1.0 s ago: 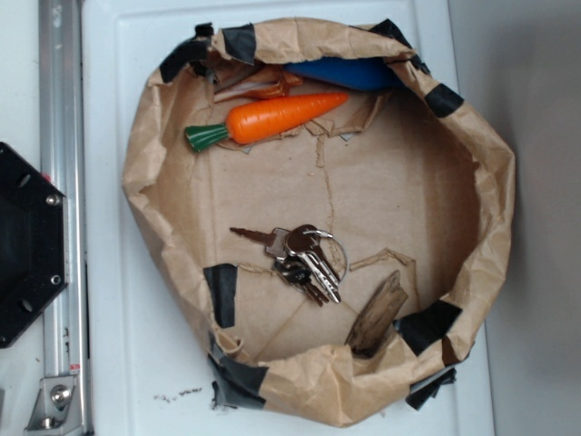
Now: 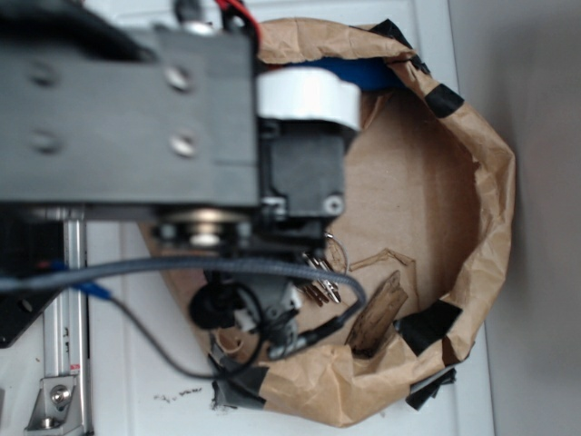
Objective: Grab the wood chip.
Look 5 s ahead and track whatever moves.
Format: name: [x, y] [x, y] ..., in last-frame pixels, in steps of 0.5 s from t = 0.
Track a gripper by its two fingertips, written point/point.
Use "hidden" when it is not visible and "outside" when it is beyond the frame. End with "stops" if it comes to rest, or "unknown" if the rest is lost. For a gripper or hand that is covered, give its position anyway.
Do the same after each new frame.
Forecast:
brown wood chip: [377, 314] [377, 314] hidden hidden hidden [385, 345] hidden hidden hidden hidden hidden
bunch of metal keys: [298, 261] hidden hidden hidden hidden hidden hidden hidden hidden hidden [257, 209]
black robot gripper: [259, 163]/[268, 304] [322, 198]/[331, 312] [372, 250]/[383, 354] [425, 269]/[438, 362] [443, 263]/[454, 354] [354, 246]/[364, 331] [309, 182]/[313, 304] [316, 192]/[317, 305] [332, 218]/[329, 313] [333, 246]/[316, 340] [325, 250]/[309, 338]

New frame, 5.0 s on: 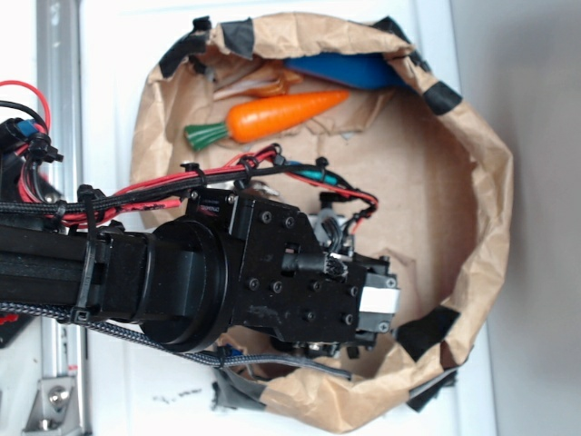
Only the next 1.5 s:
black robot gripper: [325, 250]/[309, 338] [299, 247]/[277, 343] [298, 223]/[281, 322] [299, 166]/[293, 277]

